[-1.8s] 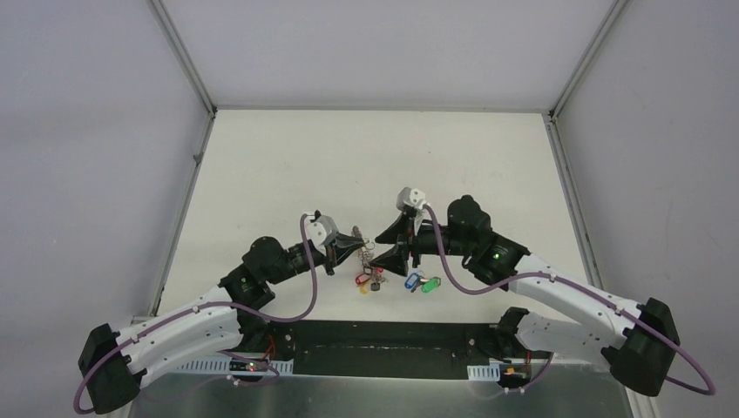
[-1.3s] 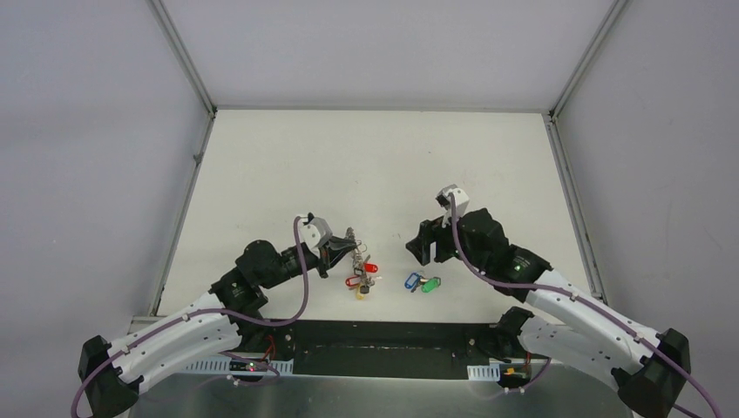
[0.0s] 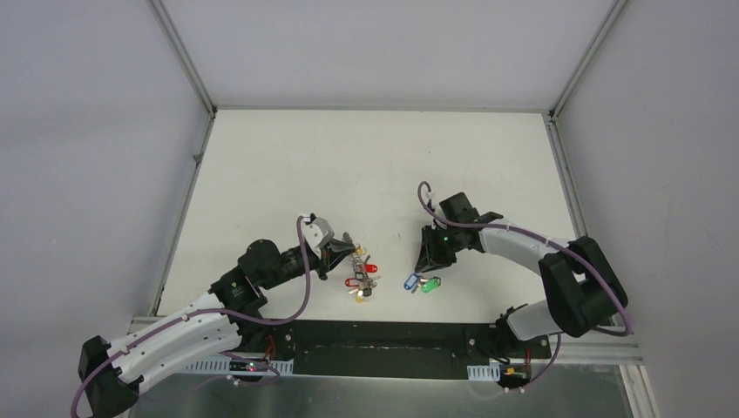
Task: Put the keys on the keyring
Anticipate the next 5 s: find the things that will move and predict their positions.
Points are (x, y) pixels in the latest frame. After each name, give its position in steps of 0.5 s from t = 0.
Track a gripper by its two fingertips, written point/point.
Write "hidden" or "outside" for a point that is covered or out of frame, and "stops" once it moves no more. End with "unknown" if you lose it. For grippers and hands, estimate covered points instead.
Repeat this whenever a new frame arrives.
robot's right gripper: (416, 269)/(420, 270) (416, 272)/(418, 272) (412, 273)/(417, 274) (411, 277)/(411, 277) (410, 277)/(416, 278) (410, 278)/(416, 280) (410, 282)/(412, 283) (414, 281)/(420, 281) (419, 287)/(423, 289) stops

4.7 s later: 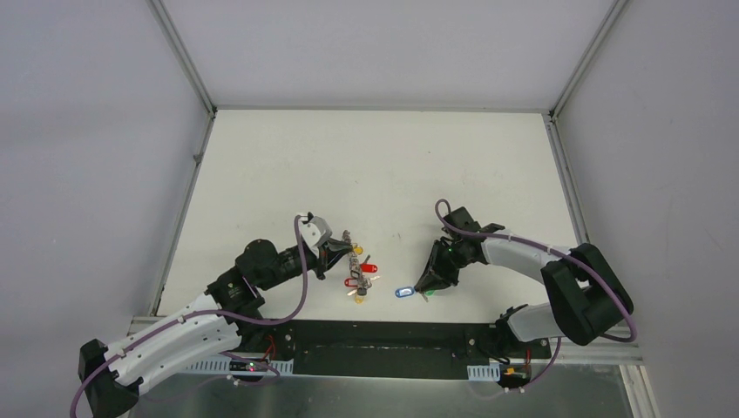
metal keyring with tagged keys: (356, 264) (355, 264) (354, 264) (354, 265) (354, 265) (353, 266) (352, 266) (353, 265) (362, 268) (370, 272) (370, 272)
key with blue tag: (409, 292) (408, 292) (405, 290) (402, 290) (398, 292) (396, 292) (394, 288) (406, 251) (410, 250) (388, 263) (377, 268)
robot's left gripper: (351, 243)/(351, 244) (351, 244)/(351, 244) (350, 244)/(351, 244) (350, 243)/(350, 244) (350, 244)/(350, 244) (350, 245)/(350, 245) (349, 245)/(349, 246) (349, 243)/(349, 243) (363, 249)/(363, 250) (371, 255)/(371, 255) (372, 255)/(372, 255)
robot's right gripper: (417, 286)/(421, 289) (416, 287)/(418, 288) (413, 284)/(413, 284) (409, 283)/(410, 284) (401, 281)/(404, 283) (397, 282)/(401, 285) (398, 280)/(398, 280) (407, 239)/(407, 239) (412, 241)/(412, 241) (387, 257)/(387, 257) (374, 268)/(374, 268)

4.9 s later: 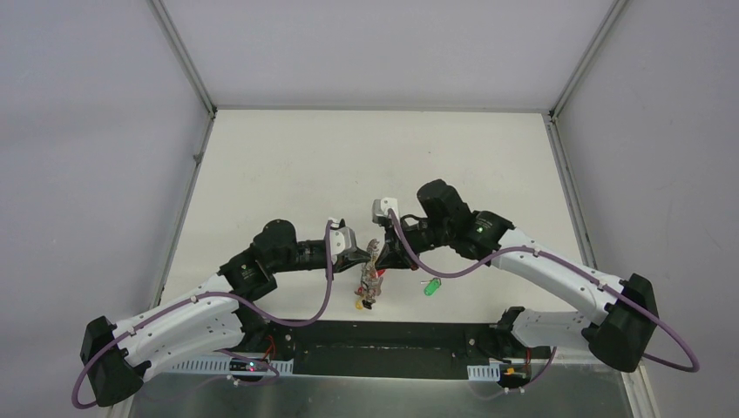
metal keyring with tagged keys: (371, 272) (370, 271) (369, 271) (369, 271) (369, 272) (369, 270) (367, 273) (377, 274) (387, 279) stops
key with blue tag: (378, 269) (375, 266) (376, 264) (376, 263) (375, 269) (374, 268) (372, 271) (375, 275) (382, 279) stops
robot's left gripper: (372, 255)/(372, 255) (372, 255)/(372, 255) (371, 254)/(371, 254) (371, 253)/(371, 254) (370, 253)/(371, 253) (371, 251)/(371, 251) (371, 250)/(371, 251) (364, 241)/(368, 258) (370, 243)/(373, 256) (385, 253)/(386, 261) (387, 260)/(387, 266)
robot's right gripper: (375, 266)/(375, 266) (373, 258)/(373, 258) (375, 255)/(375, 255) (377, 254)/(377, 254) (375, 261)/(380, 244) (372, 257)/(374, 248) (371, 257)/(371, 257) (381, 264)/(381, 264) (394, 267)/(394, 267) stops

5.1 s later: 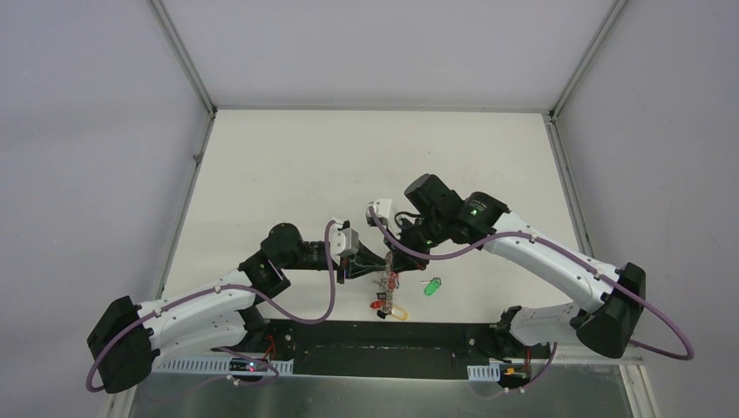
metal keyring with tagged keys: (388, 282) (388, 282) (387, 282) (387, 282) (387, 282) (387, 282) (384, 278) (381, 273) (379, 267) stops
key with blue tag: (383, 283) (382, 283) (382, 283) (381, 283) (381, 282) (380, 281) (381, 276) (382, 270) (387, 262) stops
robot's left gripper: (386, 261)/(387, 265) (385, 259)/(385, 262) (385, 261)/(385, 262) (385, 260)/(385, 264) (386, 262)/(386, 263) (386, 259)/(386, 262) (388, 260)/(388, 260) (383, 254)/(383, 254) (379, 247)/(379, 247) stops
robot's right gripper: (393, 270)/(393, 270) (393, 270)/(393, 270) (392, 270)/(392, 270) (391, 271)/(391, 271) (391, 270)/(391, 270) (391, 270)/(391, 270) (390, 269)/(390, 269) (391, 266)/(394, 250) (394, 250)/(397, 237) (386, 254)/(388, 241) (378, 249)/(378, 247)

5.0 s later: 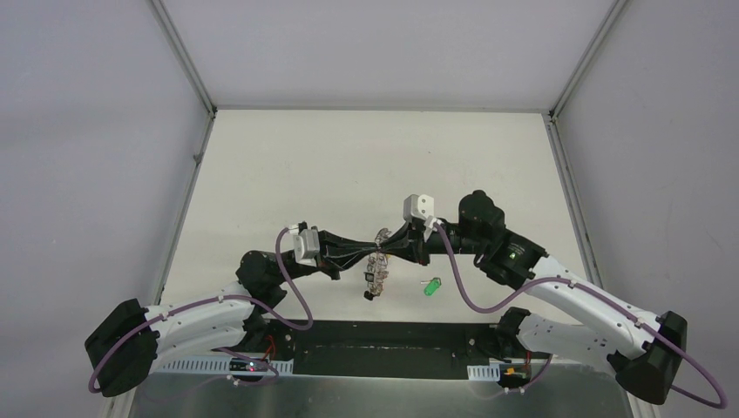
metal keyring with tagged keys: (378, 263) (379, 266) (389, 276) (391, 284) (391, 285) (390, 283) (391, 283) (393, 281) (392, 281) (388, 281) (382, 276)
key with blue tag: (382, 262) (384, 266) (397, 273) (401, 278) (404, 279) (402, 277) (402, 276) (403, 276) (401, 276) (396, 276) (390, 270)
robot's left gripper: (376, 244)/(376, 244) (371, 240)/(373, 249) (375, 243)/(378, 256) (388, 250)/(390, 260) (393, 251)/(394, 260) (389, 253)/(390, 262) (393, 256)/(394, 259) (394, 259)/(395, 261) (397, 261)/(397, 262) (390, 257)/(391, 257) (382, 257)/(382, 257)
robot's right gripper: (378, 249)/(378, 247) (381, 252)/(381, 252) (392, 258)/(392, 258) (397, 265)/(397, 265) (398, 268)/(398, 268) (396, 265)/(396, 265) (398, 264)/(398, 264) (398, 265)/(398, 265) (398, 265)/(398, 265) (397, 261)/(400, 244) (395, 245)/(399, 233)

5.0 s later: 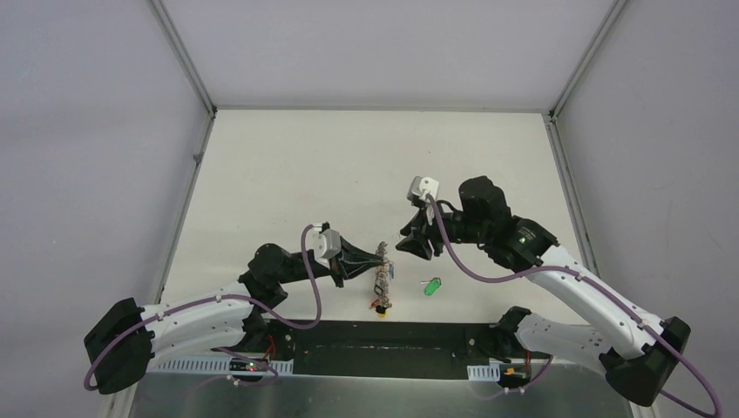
metal keyring with tagged keys: (382, 276) (382, 269) (381, 269) (380, 270) (380, 269) (381, 271) (392, 274) (395, 282) stops
key with blue tag: (390, 270) (389, 264) (388, 264) (387, 264) (386, 264) (387, 266) (401, 268) (406, 272) stops
robot's left gripper: (383, 257)/(383, 257) (380, 251)/(380, 251) (380, 250)/(380, 250) (379, 250)/(379, 250) (379, 250)/(380, 250) (379, 249)/(379, 249) (375, 239)/(378, 254) (392, 252)/(394, 262) (397, 252)/(398, 259) (401, 258)/(401, 261) (401, 260)/(401, 261)
robot's right gripper: (396, 245)/(400, 234) (392, 264)/(392, 251) (392, 260)/(393, 248) (390, 259)/(391, 250) (383, 254)/(383, 250) (381, 253)/(381, 253) (396, 257)/(396, 257) (403, 262)/(403, 262) stops

